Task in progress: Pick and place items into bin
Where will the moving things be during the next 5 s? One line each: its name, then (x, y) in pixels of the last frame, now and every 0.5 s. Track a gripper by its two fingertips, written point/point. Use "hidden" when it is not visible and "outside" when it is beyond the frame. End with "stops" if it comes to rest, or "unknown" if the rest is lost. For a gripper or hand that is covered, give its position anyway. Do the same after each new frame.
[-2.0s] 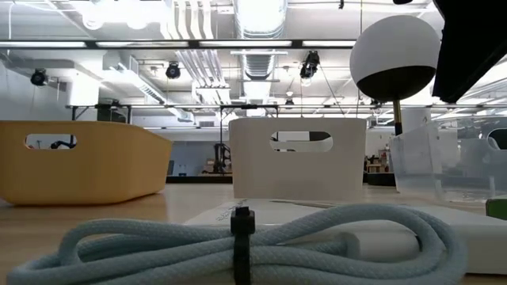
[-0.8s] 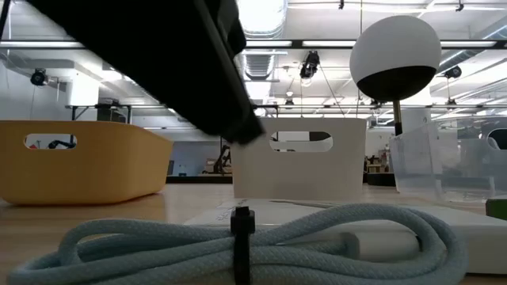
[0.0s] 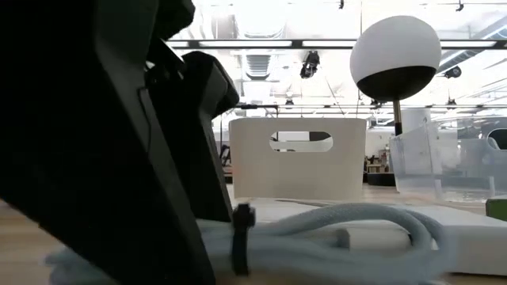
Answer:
coiled light blue cable: (247, 248) (195, 162) (115, 52) (101, 87) hidden hidden hidden hidden hidden hidden hidden
robot's left gripper: (225, 252)/(201, 279) (160, 180)/(156, 180) (102, 21)/(103, 20) (90, 133)/(93, 132) (89, 121)/(108, 111) (149, 6)/outside outside (194, 5)/outside (193, 9)/outside (191, 9)/outside (188, 0)/outside
robot's right gripper: outside outside outside (492, 114)/(500, 114) (483, 115)/(487, 116) outside/(500, 121) outside outside outside outside outside

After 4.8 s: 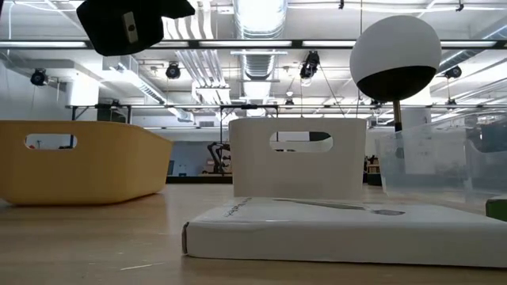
bundled white cable: hidden hidden hidden hidden hidden hidden (236, 63) (70, 83) hidden hidden hidden
robot's left gripper: (189, 2)/outside outside outside outside outside outside (235, 15)/(235, 14) (109, 54)/(109, 53) (105, 112)/(111, 105) outside (301, 5)/(301, 3)

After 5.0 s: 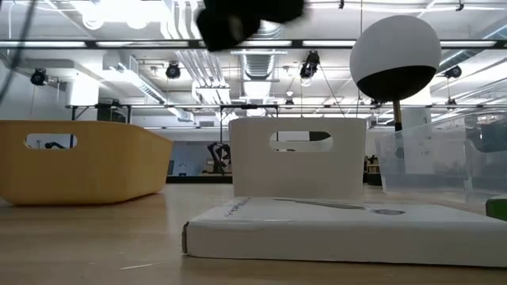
white SD card reader box: (349, 230) (349, 230) (355, 230) (355, 230) (326, 229) (252, 226) (208, 225) (213, 226) (228, 232) (234, 234) (234, 234)
yellow bin: (78, 163) (78, 163) (78, 163) (78, 163) (78, 163) (78, 163) (78, 163) (70, 159) stops
green and white box: (502, 210) (502, 210) (472, 212) stops
robot's left gripper: (301, 5)/(301, 3) outside (424, 124)/(424, 124) (291, 115)/(291, 115) (228, 219)/(228, 219) (125, 188)/(125, 188) (185, 127)/(185, 127) (187, 180)/(187, 180) (172, 189)/(172, 189) (174, 136)/(174, 136) (185, 166)/(185, 166)
robot's right gripper: outside outside outside outside (465, 154)/(465, 154) (458, 145)/(457, 146) (337, 105)/(336, 114) (368, 136)/(367, 145) (319, 163)/(319, 172) (295, 175)/(296, 178) (368, 208)/(360, 207)

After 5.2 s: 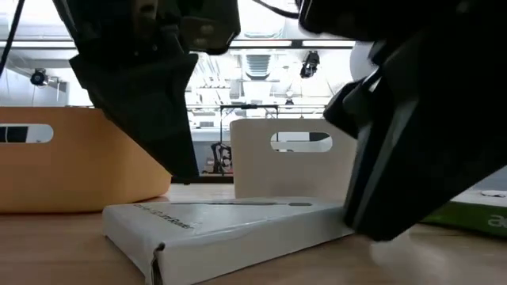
white SD card reader box: (234, 234) (206, 234) (180, 231) (180, 231) (180, 231) (180, 231) (185, 233) (172, 235) (146, 239) (127, 225) (175, 208)
robot's left gripper: (189, 176)/(189, 176) (203, 189)/(203, 189) (170, 141)/(170, 141) (59, 145)/(59, 145) (86, 165)/(86, 165) (131, 147)/(131, 147) (128, 192)/(128, 192) (116, 218)/(116, 218) (57, 260)/(57, 260) (77, 270)/(77, 270) (120, 251)/(120, 251)
robot's right gripper: (356, 240)/(349, 237) (311, 216)/(309, 214) (299, 210)/(298, 208) (311, 211)/(308, 209) (316, 210)/(313, 208) (327, 211)/(323, 209) (310, 188)/(307, 188) (327, 205)/(324, 203) (329, 242)/(314, 227) (249, 213)/(253, 203) (145, 77)/(167, 95)

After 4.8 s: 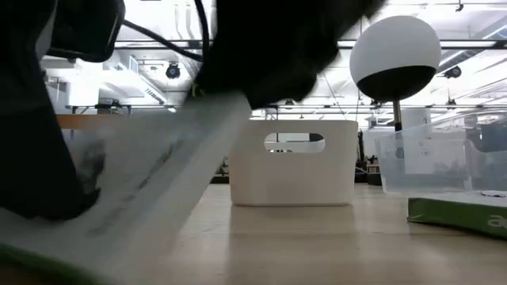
white SD card reader box: (119, 196) (258, 225) (342, 242) (350, 243) (374, 248) (341, 251) (321, 253) (311, 241) (279, 220) (217, 188) (173, 158)
robot's left gripper: (91, 260)/(91, 260) (128, 246)/(128, 246) (217, 188)/(217, 188) (302, 207)/(302, 207) (234, 270)/(234, 270) outside outside outside outside outside outside
robot's right gripper: (176, 122)/(193, 128) (133, 74)/(160, 98) (484, 168)/(431, 166) (436, 210)/(412, 196) outside/(466, 197) (502, 214)/(447, 194) outside (404, 172)/(405, 216) (197, 84)/(227, 133) (202, 65)/(231, 124) outside/(245, 13)

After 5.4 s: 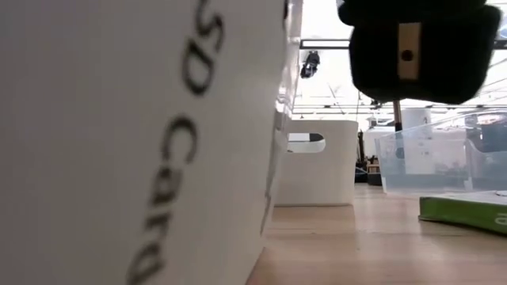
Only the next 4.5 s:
white SD card reader box: (139, 135) (133, 140) (127, 146) (127, 146) (134, 146) (167, 143) (241, 141) (327, 139) (381, 139) (287, 142)
robot's left gripper: outside outside outside outside outside (215, 274)/(215, 274) (257, 246)/(257, 246) (263, 241)/(263, 241) (261, 244)/(261, 244) (242, 250)/(242, 250)
robot's right gripper: outside/(272, 62) outside/(202, 38) outside (281, 53)/(253, 56) (254, 66)/(230, 69) (250, 63)/(224, 68) (268, 90)/(239, 94) (302, 120)/(267, 122) (350, 101)/(295, 103) (374, 95)/(338, 95)

